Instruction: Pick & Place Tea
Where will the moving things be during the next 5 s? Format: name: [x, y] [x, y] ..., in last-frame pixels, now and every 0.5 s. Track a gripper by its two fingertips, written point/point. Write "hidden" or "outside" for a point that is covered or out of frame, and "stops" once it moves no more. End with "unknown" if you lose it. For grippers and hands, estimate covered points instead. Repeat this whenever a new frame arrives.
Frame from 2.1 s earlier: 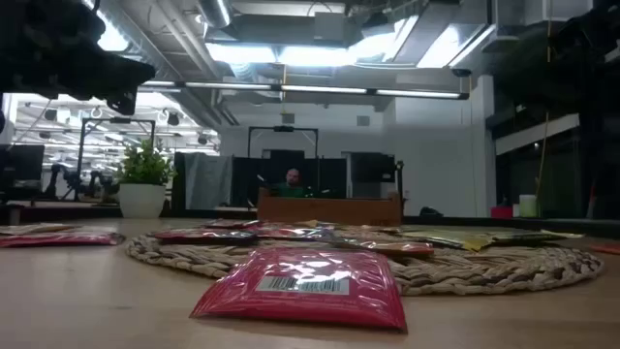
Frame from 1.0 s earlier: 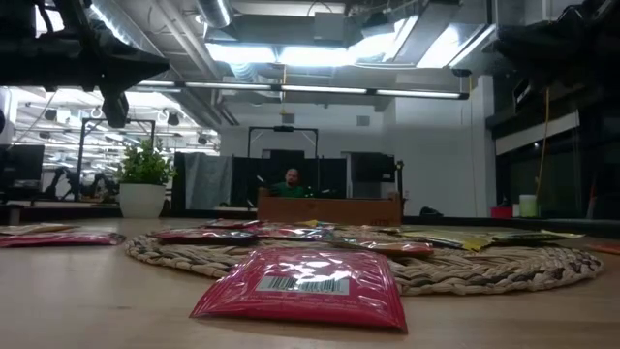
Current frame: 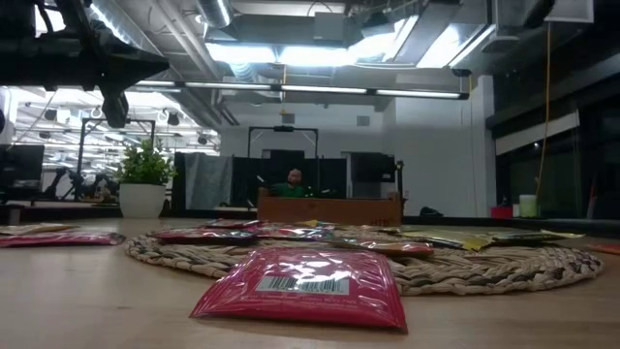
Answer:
robot's right gripper: outside outside outside outside outside/[421, 23] [421, 49]/[426, 73] [435, 65]/[437, 87] [488, 149]/[490, 159] [511, 195]/[525, 198] [510, 217]/[524, 218] [514, 237]/[527, 235]

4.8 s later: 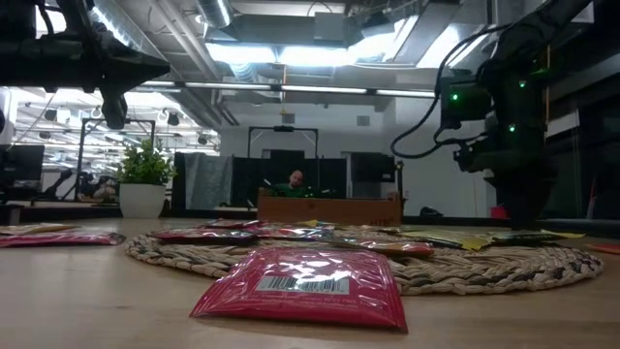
yellow tea packet: [526, 232] [526, 232] [526, 232] [526, 232] [526, 232] [529, 230] [511, 212] [458, 169] [405, 127] [376, 101] [347, 76]
robot's left gripper: [172, 69]/[172, 68] [172, 69]/[172, 68] [172, 69]/[172, 68] [172, 69]/[172, 68] [172, 69]/[172, 68] [172, 69]/[172, 68] [172, 65]/[171, 65] [168, 35]/[168, 34] outside outside outside
robot's right gripper: [513, 232]/[527, 230] [516, 237]/[525, 234] [509, 228]/[517, 226] [510, 229]/[519, 227] [505, 229]/[514, 227] [525, 244]/[534, 242] [519, 237]/[520, 237] [420, 165]/[421, 165] [395, 132]/[396, 133] [379, 116]/[380, 118] [339, 80]/[340, 81]

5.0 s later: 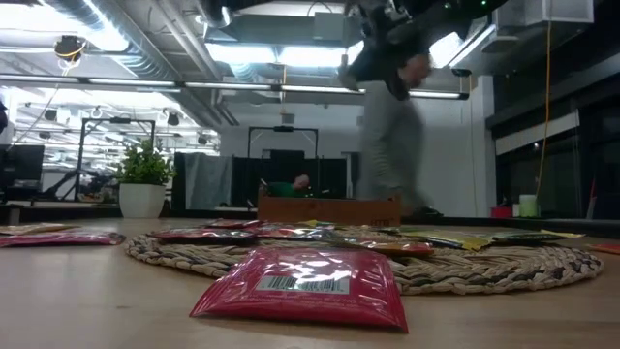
yellow tea packet: [347, 76] [336, 54] [331, 34] [327, 20] [325, 15] [325, 15] [325, 15] [321, 12] [312, 6] [306, 2] hidden
robot's left gripper: outside outside [312, 10]/[320, 13] [311, 18]/[319, 24] [313, 10]/[322, 15] [313, 12]/[321, 17] [314, 5]/[323, 8] [324, 13]/[329, 15] [323, 12]/[323, 13] outside outside
robot's right gripper: [339, 80]/[340, 81] [335, 59]/[335, 60] [329, 39]/[329, 40] [324, 26]/[325, 28] [322, 22]/[323, 23] [322, 21]/[323, 23] [322, 22]/[323, 23] [322, 22]/[322, 23] [319, 17]/[321, 22] outside/[315, 12] outside

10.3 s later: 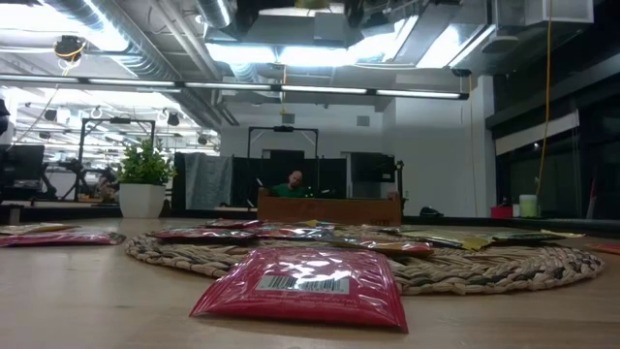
robot's left gripper: [297, 5]/[298, 1] [296, 14]/[297, 10] [297, 17]/[298, 14] outside outside outside outside outside outside outside outside
robot's right gripper: outside outside [323, 25]/[323, 25] [332, 3]/[332, 3] outside outside outside outside outside outside outside

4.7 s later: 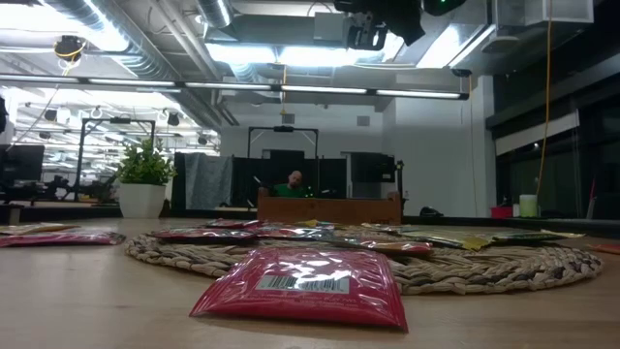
yellow tea packet: hidden hidden hidden hidden hidden [314, 31] [308, 43] [297, 52] [306, 46] [312, 32] [317, 29]
robot's left gripper: outside outside outside outside [320, 3]/[320, 4] [309, 29]/[309, 29] [307, 40]/[307, 40] [295, 46]/[295, 46] [301, 37]/[301, 37] [308, 28]/[308, 28] [313, 23]/[313, 23]
robot's right gripper: outside outside outside outside outside outside outside outside [332, 24]/[330, 39] [333, 17]/[330, 35] [331, 17]/[329, 29]

